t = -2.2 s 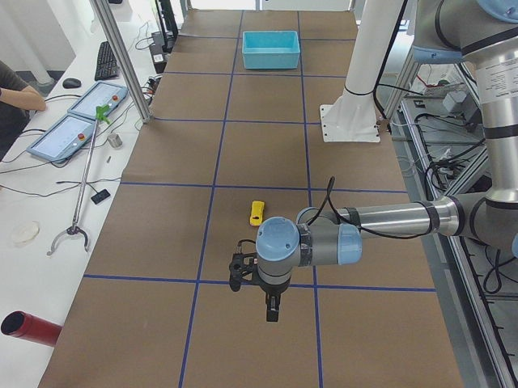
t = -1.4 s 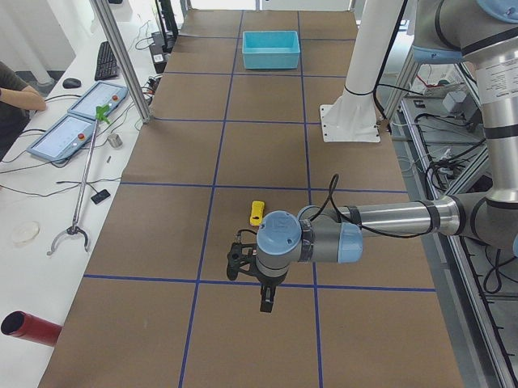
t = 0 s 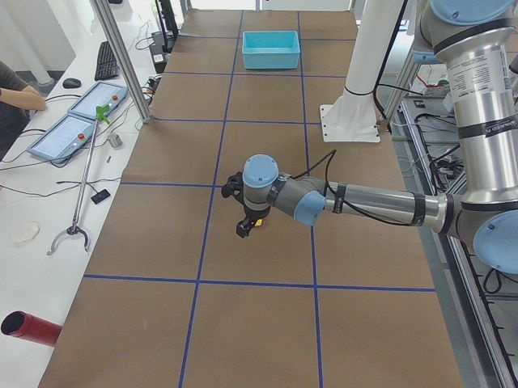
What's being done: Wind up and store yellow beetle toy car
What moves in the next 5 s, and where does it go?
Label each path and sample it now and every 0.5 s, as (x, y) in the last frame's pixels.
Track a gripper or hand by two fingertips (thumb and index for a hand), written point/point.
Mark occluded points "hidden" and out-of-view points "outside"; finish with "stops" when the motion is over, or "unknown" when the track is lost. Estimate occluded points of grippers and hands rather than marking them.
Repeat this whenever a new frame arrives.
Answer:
robot's left gripper: (246, 235)/(263, 216) (252, 213)/(273, 201) (256, 217)/(279, 212) (251, 217)/(274, 213) (241, 210)/(265, 209) (242, 211)/(265, 215) (245, 209)/(267, 213) (244, 212)/(266, 214) (243, 212)/(265, 214) (244, 211)/(266, 213) (247, 212)/(269, 215)

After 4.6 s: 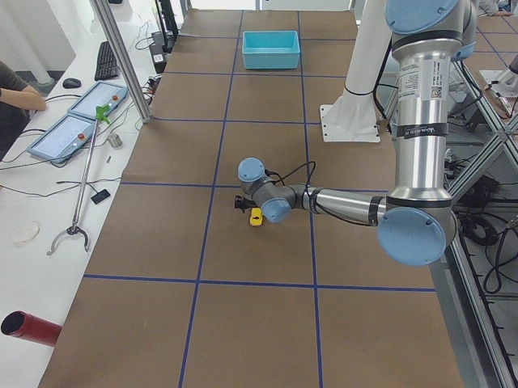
yellow beetle toy car: (257, 213) (258, 212) (259, 212) (258, 201) (257, 182) (256, 162) hidden hidden hidden hidden hidden
robot's left gripper: (245, 211)/(267, 214) (248, 213)/(269, 215) (253, 213)/(266, 214) (250, 201)/(261, 202) (244, 167)/(255, 169) (250, 151)/(259, 154) (255, 156)/(265, 158) (256, 163)/(265, 165) (256, 167)/(265, 169) (257, 172)/(266, 174) (257, 176)/(266, 177)

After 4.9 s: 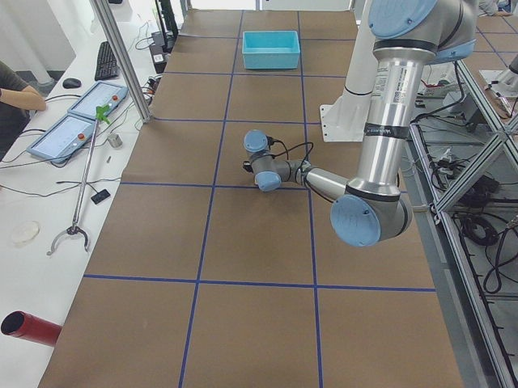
yellow beetle toy car: hidden hidden hidden (261, 187) (260, 187) (264, 170) (273, 127) (281, 89) (283, 77) stops
robot's left gripper: (257, 175)/(266, 176) (257, 179)/(267, 181) (257, 183)/(267, 184) (257, 185)/(267, 186) (257, 185)/(267, 187) (251, 183)/(270, 186) (248, 184)/(268, 186) (239, 189)/(261, 190) (230, 214)/(253, 208) (224, 243)/(246, 229) (225, 265)/(242, 243)

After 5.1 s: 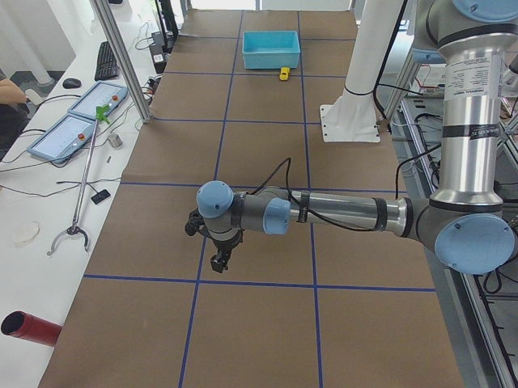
yellow beetle toy car: (284, 74) (284, 74) (284, 74) (284, 74) (284, 74) (284, 74) (284, 74) (284, 74) (284, 74) (284, 73) (276, 65)
robot's right gripper: (261, 0)/outside (252, 17)/(246, 10) (257, 29)/(246, 22) (262, 42)/(248, 37) (282, 61)/(266, 59) (290, 69)/(275, 67) (295, 72)/(280, 70) (294, 74)/(279, 72) (288, 72)/(276, 71) (286, 76)/(275, 75) (284, 76)/(277, 75)

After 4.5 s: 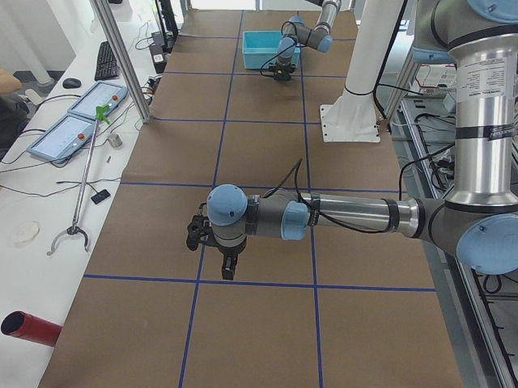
yellow beetle toy car: (284, 74) (277, 65) (269, 57) (262, 49) hidden hidden hidden hidden hidden hidden hidden
person's hand: outside outside outside outside outside outside outside outside (7, 91)/(6, 97) (18, 98)/(19, 103) (29, 105)/(32, 108)
robot's right gripper: (286, 76)/(275, 75) (284, 76)/(277, 75) (280, 69)/(272, 68) (268, 50)/(260, 49) (272, 41)/(264, 39) (273, 35)/(264, 33) (268, 28)/(255, 22) (255, 15)/(247, 8) outside (255, 3)/outside (253, 4)/outside

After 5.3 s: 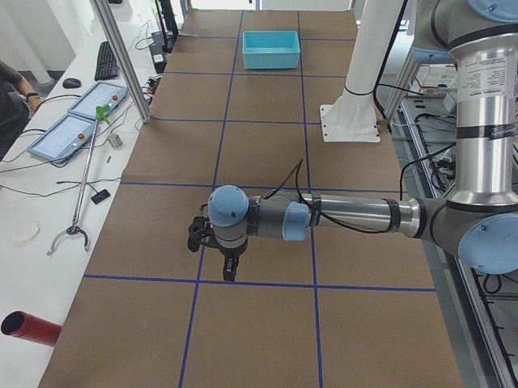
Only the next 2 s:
person's hand: (35, 109)/(39, 112) (37, 107)/(41, 110) (39, 106)/(42, 108) (40, 103)/(44, 105) (41, 101)/(45, 103)

